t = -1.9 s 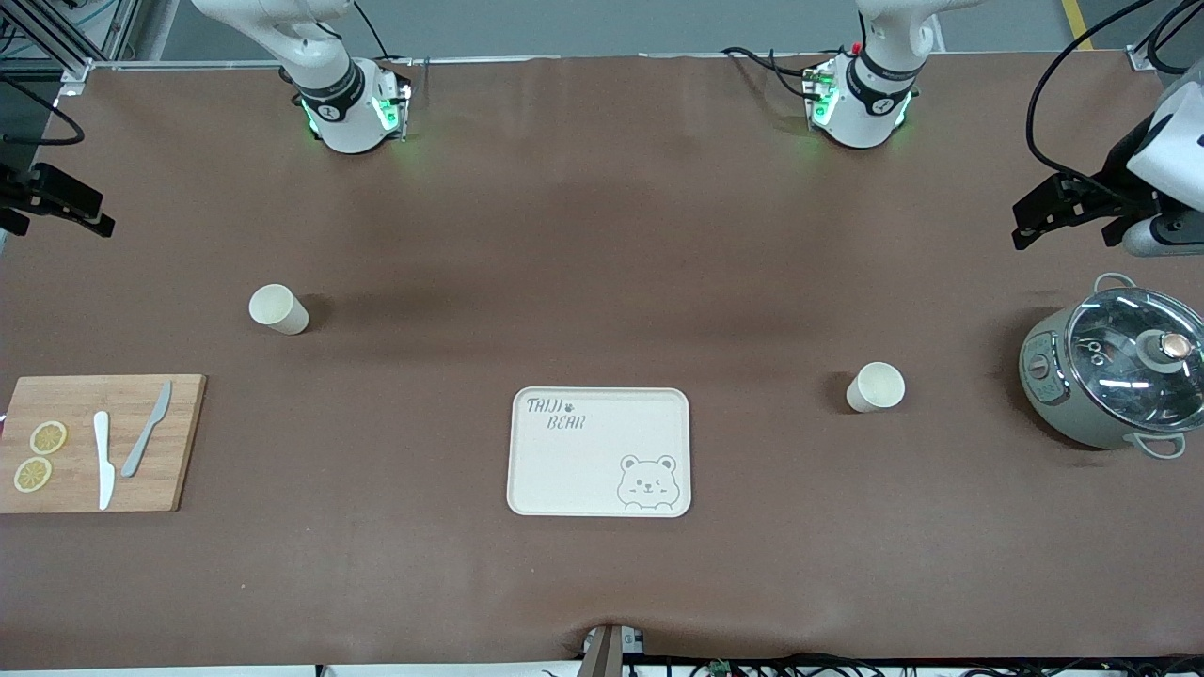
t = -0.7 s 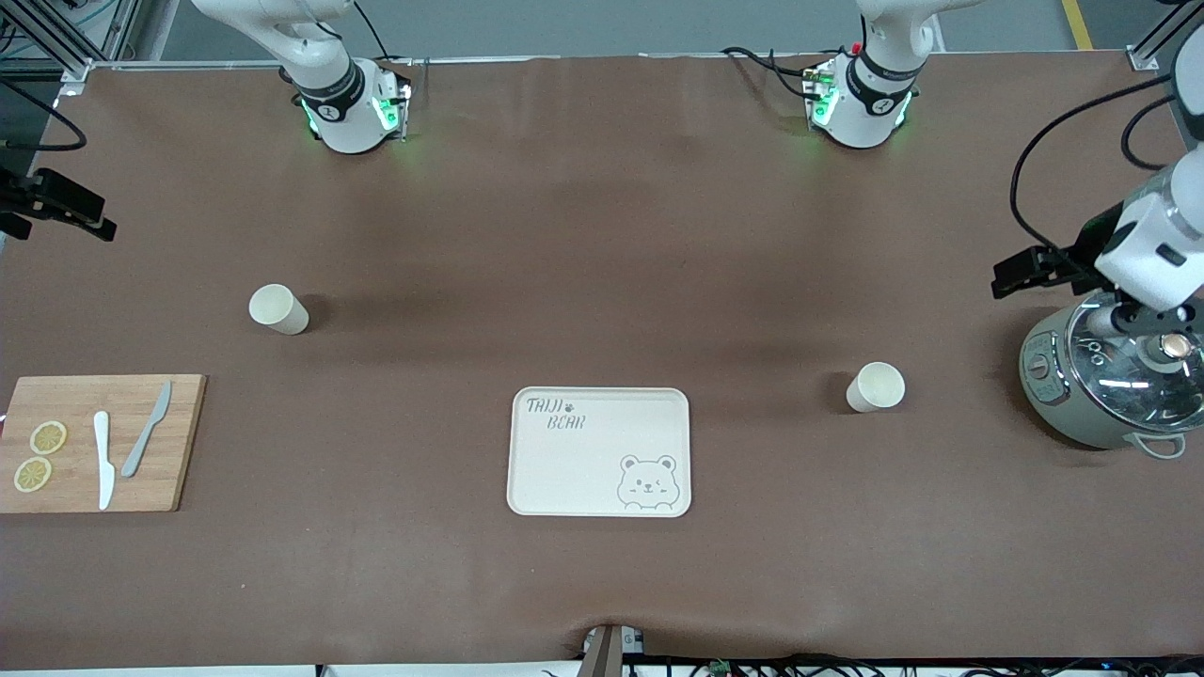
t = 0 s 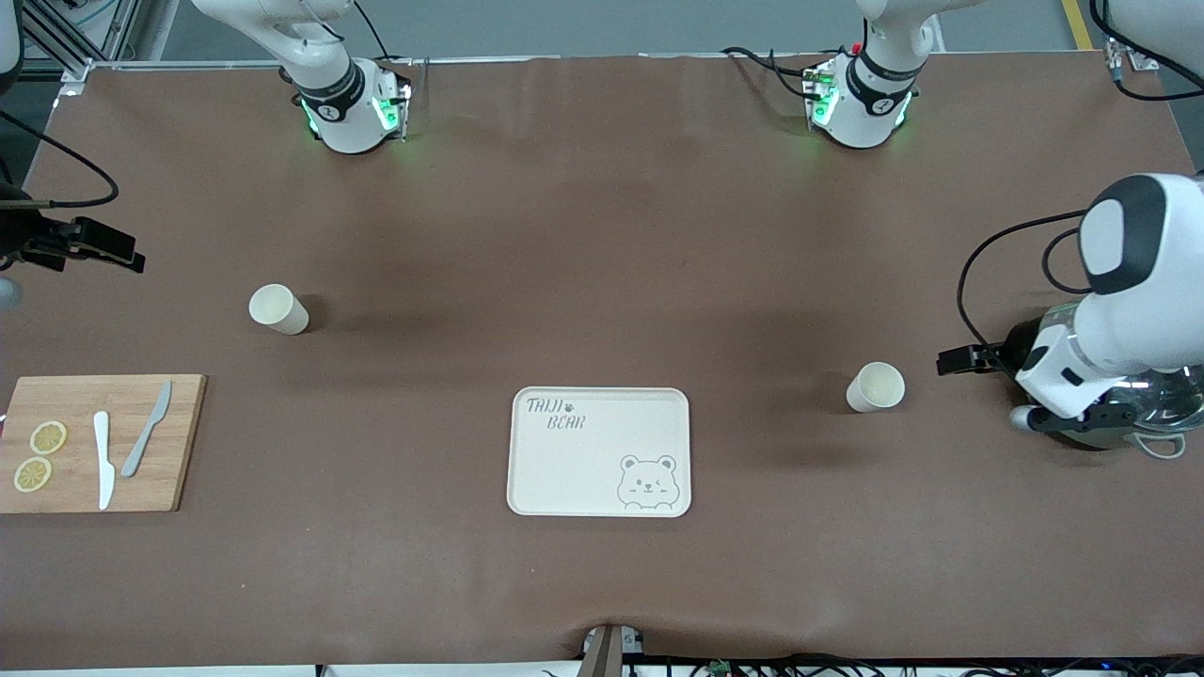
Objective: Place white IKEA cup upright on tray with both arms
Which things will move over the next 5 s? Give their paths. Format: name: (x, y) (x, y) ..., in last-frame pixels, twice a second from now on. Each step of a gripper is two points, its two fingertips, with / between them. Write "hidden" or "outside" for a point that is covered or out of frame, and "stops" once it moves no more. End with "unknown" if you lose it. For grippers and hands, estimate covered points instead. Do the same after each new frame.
white cup: (875, 387) (875, 387) (875, 387) (875, 387) (875, 387) (873, 390) (863, 398) (820, 410) (743, 425) (691, 430) (664, 431)
robot's left gripper: (941, 369)/(1000, 365) (903, 371)/(957, 368) (877, 380)/(926, 376) (875, 383)/(920, 379) (876, 386)/(903, 383) (887, 389)/(889, 388) (888, 401)/(890, 401) (837, 412)/(839, 412) (749, 423)/(751, 423) (697, 427)/(699, 427) (674, 427)/(676, 426)
robot's right gripper: (66, 263)/(139, 265) (72, 271)/(143, 273) (77, 286)/(140, 295) (93, 301)/(149, 313) (150, 317)/(197, 329) (191, 304)/(232, 312) (223, 296)/(253, 302) (231, 296)/(256, 300) (248, 296)/(263, 299) (262, 297)/(262, 297) (245, 296)/(246, 296)

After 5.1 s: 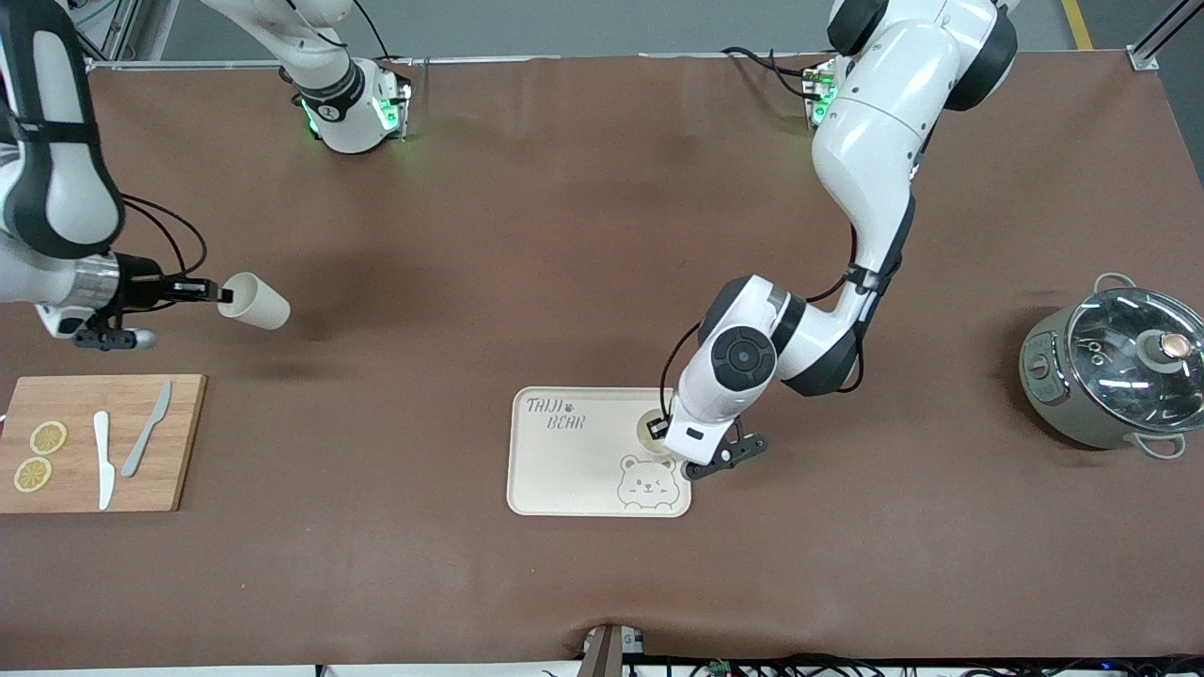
white cup: (254, 301) (230, 321) (242, 345) (310, 377) (397, 405) (477, 426) (526, 430) stops
robot's left gripper: (672, 429)/(674, 428) (672, 436)/(674, 435) (660, 448)/(692, 435) (698, 462)/(748, 437) (813, 471)/(861, 434) (950, 445)/(1008, 413) (1047, 382)/(1122, 366) (1065, 325)/(1144, 315) (1052, 282)/(1131, 273) (1032, 250)/(1114, 243) (1020, 241)/(1100, 237)
robot's right gripper: (230, 296)/(231, 296) (196, 313)/(197, 313) (214, 331)/(215, 331) (281, 363)/(282, 364) (393, 419)/(394, 419) (480, 427)/(481, 428) (519, 412)/(520, 413) (520, 406)/(527, 414) (511, 392)/(540, 428) (492, 377)/(526, 417) (391, 358)/(430, 401)

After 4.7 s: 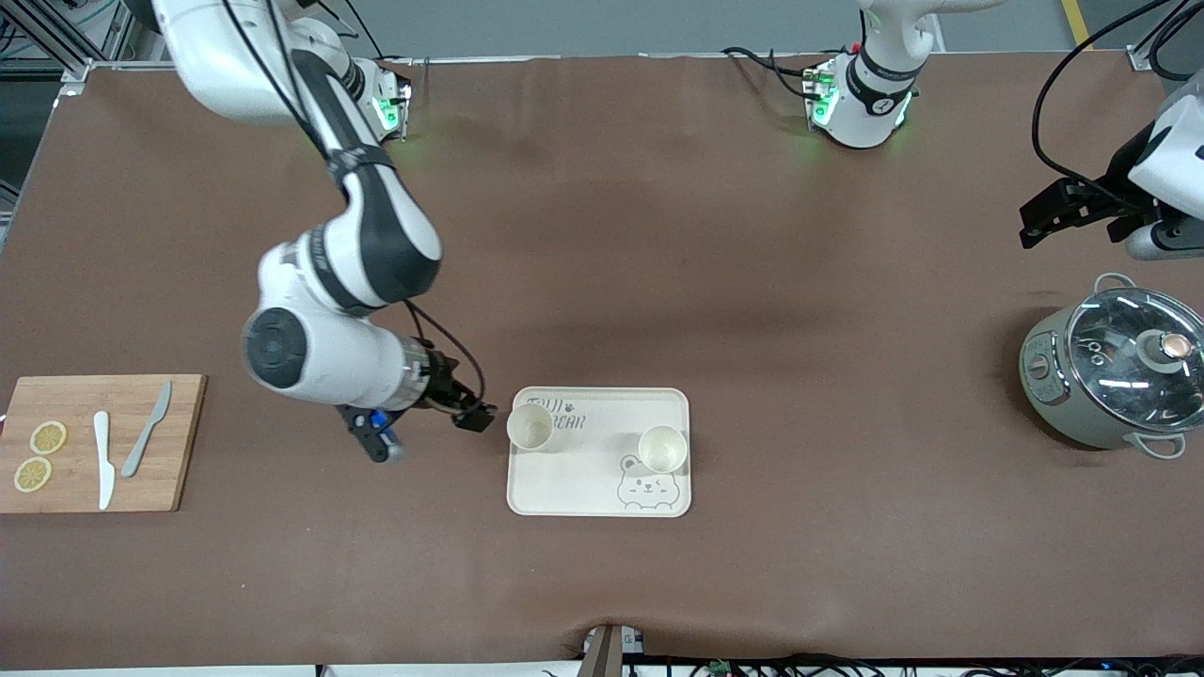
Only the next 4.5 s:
robot's right gripper: (455, 368)/(491, 411) (329, 346)/(369, 388) (145, 285)/(211, 308) (100, 234)/(171, 238) (69, 232)/(143, 230) stops

